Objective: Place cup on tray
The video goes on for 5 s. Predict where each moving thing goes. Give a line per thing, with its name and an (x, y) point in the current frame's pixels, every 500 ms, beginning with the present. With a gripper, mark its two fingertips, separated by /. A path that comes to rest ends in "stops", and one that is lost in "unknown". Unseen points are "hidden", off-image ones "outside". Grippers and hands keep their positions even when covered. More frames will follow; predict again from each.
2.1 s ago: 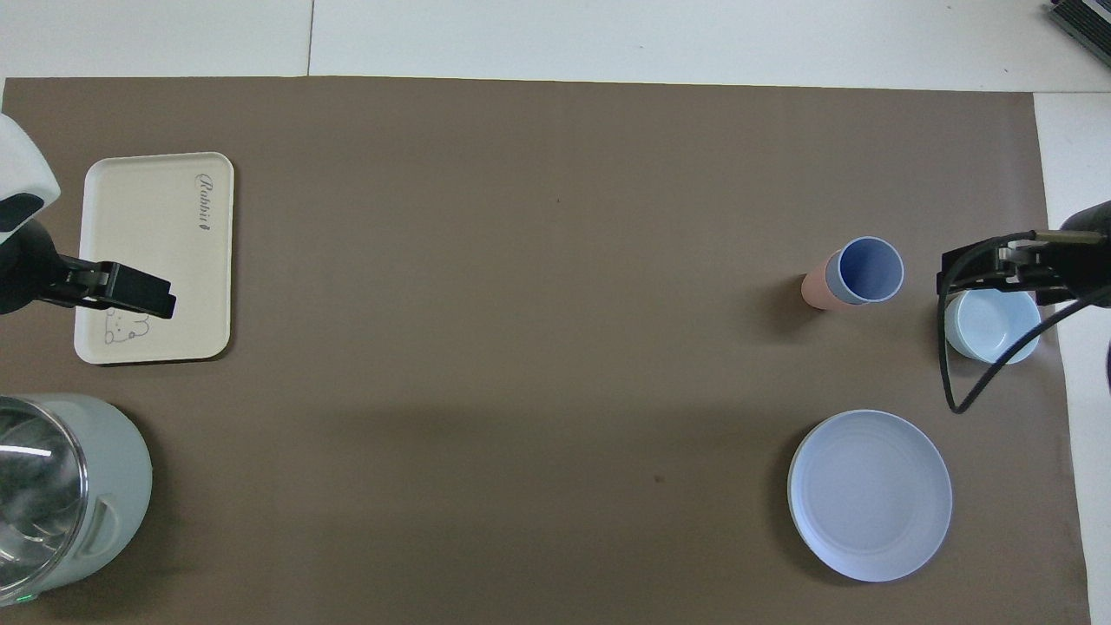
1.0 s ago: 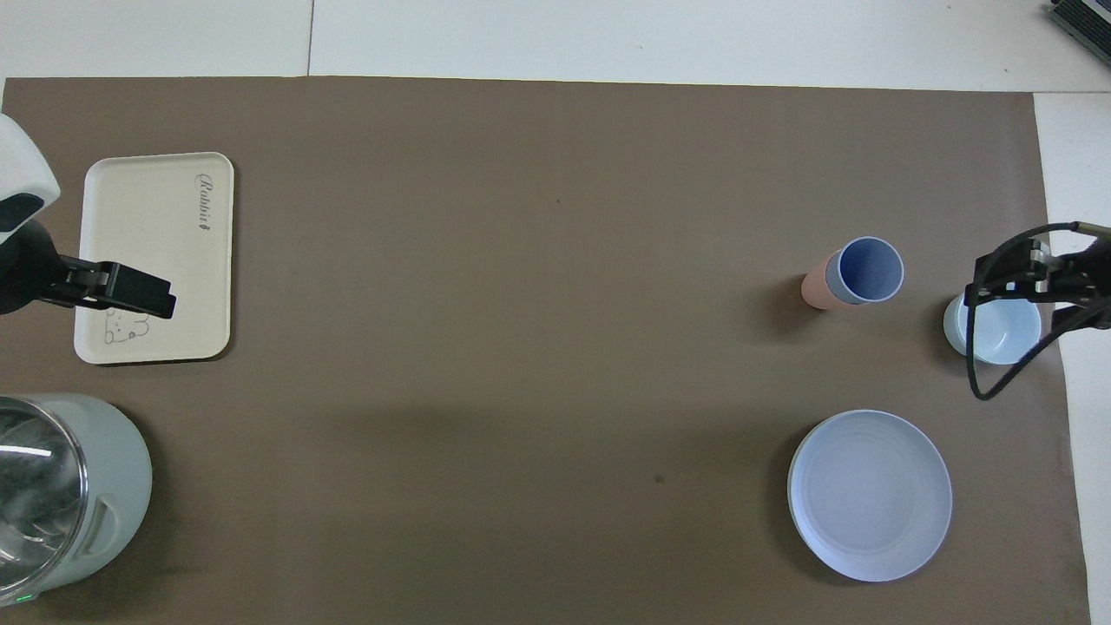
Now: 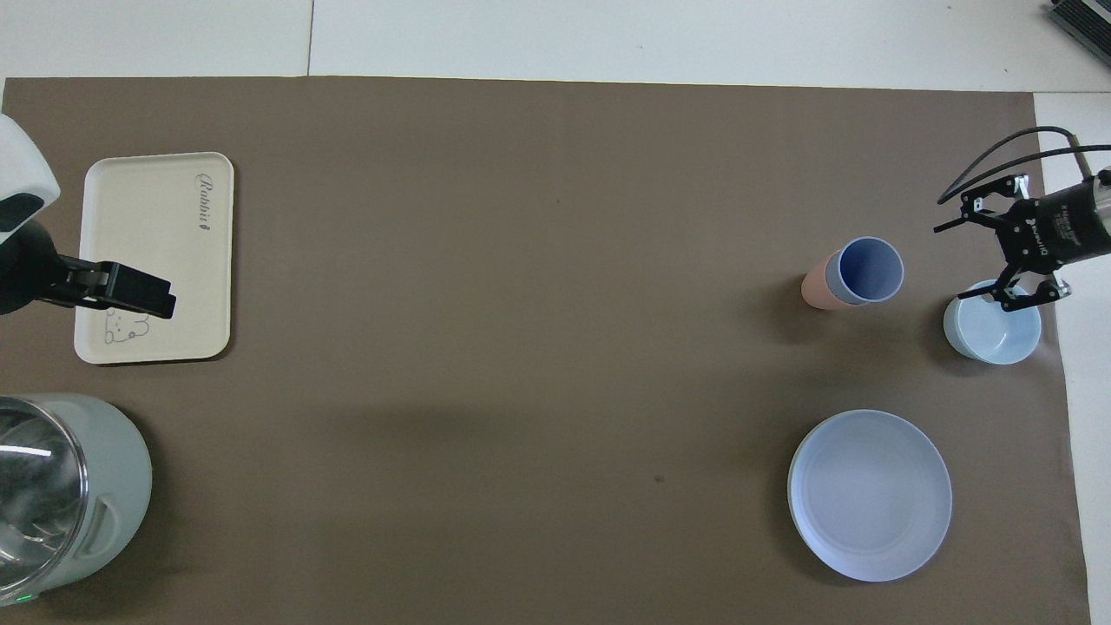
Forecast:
blue cup: (856, 274) (856, 274) (856, 274) (855, 275) (830, 279) (714, 294) (599, 268) (530, 257) (530, 255) stops
pink cup: (842, 279) (842, 279) (842, 279) (841, 280) (818, 285) (717, 300) hidden hidden hidden hidden hidden
robot's left gripper: (164, 305)/(71, 297) (164, 305)/(71, 297) (164, 305)/(71, 297) (164, 305)/(71, 297) (164, 305)/(71, 297) (164, 305)/(71, 297) (192, 307)/(100, 294) (384, 256)/(302, 277) (484, 245)/(424, 278) (520, 248)/(477, 273) (500, 257)/(496, 260)
robot's right gripper: (961, 291)/(938, 231) (911, 288)/(893, 233) (868, 305)/(851, 250) (855, 306)/(840, 250) (818, 311)/(798, 261) (707, 326)/(675, 276) (607, 305)/(590, 246) (538, 300)/(531, 236) stops

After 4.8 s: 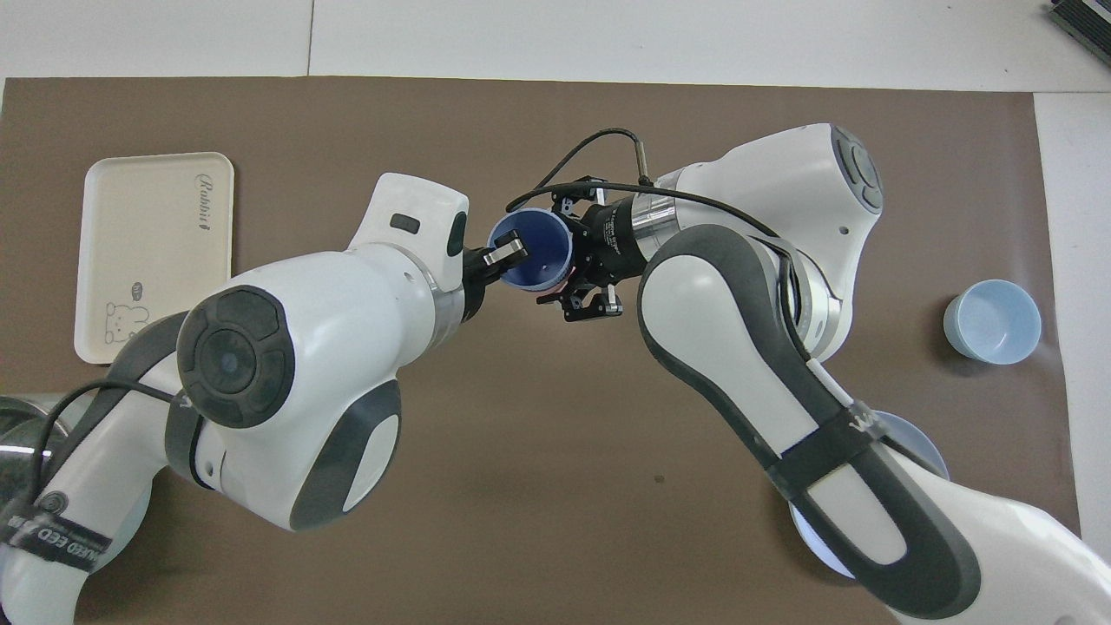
blue cup: (531, 254) (513, 238) (320, 228) (141, 246) (94, 261) (112, 267) (120, 266) (120, 266) (120, 266) hidden (120, 266)
pink cup: hidden (543, 255) (615, 230) (758, 215) (827, 231) (828, 249) (830, 258) stops
robot's left gripper: (507, 255)/(496, 261) (480, 249)/(476, 252) (285, 236)/(280, 239) (93, 248)/(89, 250) (56, 259)/(52, 259) (78, 262)/(74, 262) (78, 249)/(35, 247) (65, 253)/outside (146, 273)/(69, 252) (230, 295)/(148, 283) (183, 297)/(89, 285)
robot's right gripper: (542, 295)/(536, 231) (544, 290)/(539, 225) (611, 267)/(611, 206) (750, 249)/(761, 195) (809, 259)/(821, 207) (810, 275)/(822, 225) (815, 283)/(826, 233) (825, 281)/(841, 225) (855, 282)/(872, 221) (887, 303)/(889, 233) (885, 348)/(831, 299)

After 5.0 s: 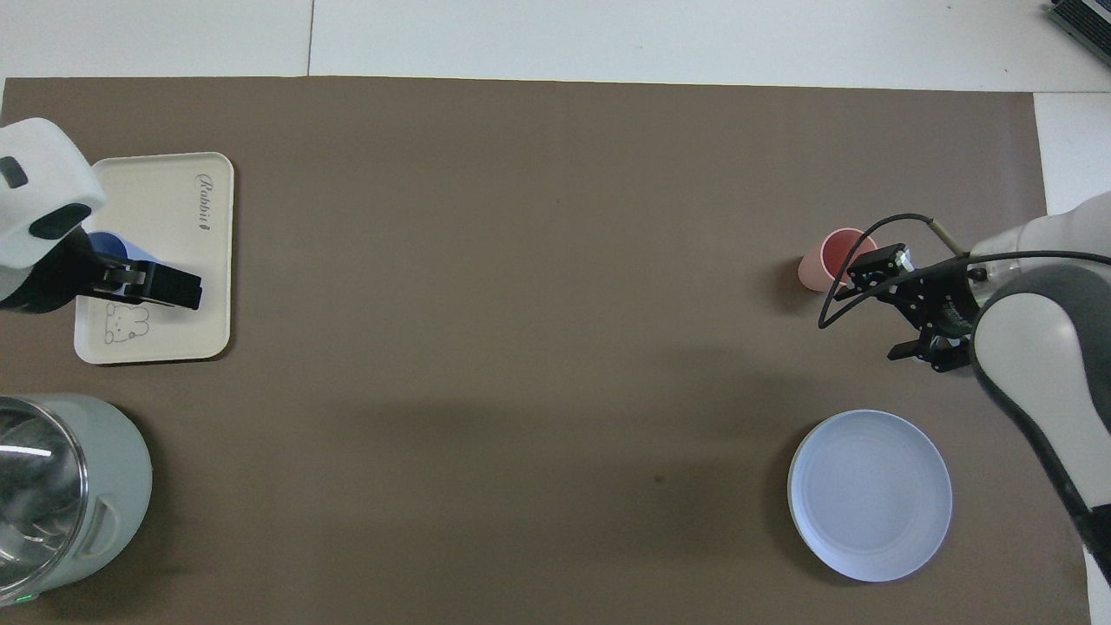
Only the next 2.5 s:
robot's left gripper: (188, 296)/(94, 285) (174, 293)/(79, 283) (154, 282)/(58, 276) (159, 303)/(64, 296) (150, 306)/(54, 300) (150, 306)/(54, 299)
robot's right gripper: (888, 349)/(837, 297) (901, 326)/(830, 305) (944, 294)/(856, 278) (979, 320)/(881, 311) (1000, 317)/(904, 308) (999, 316)/(904, 307)

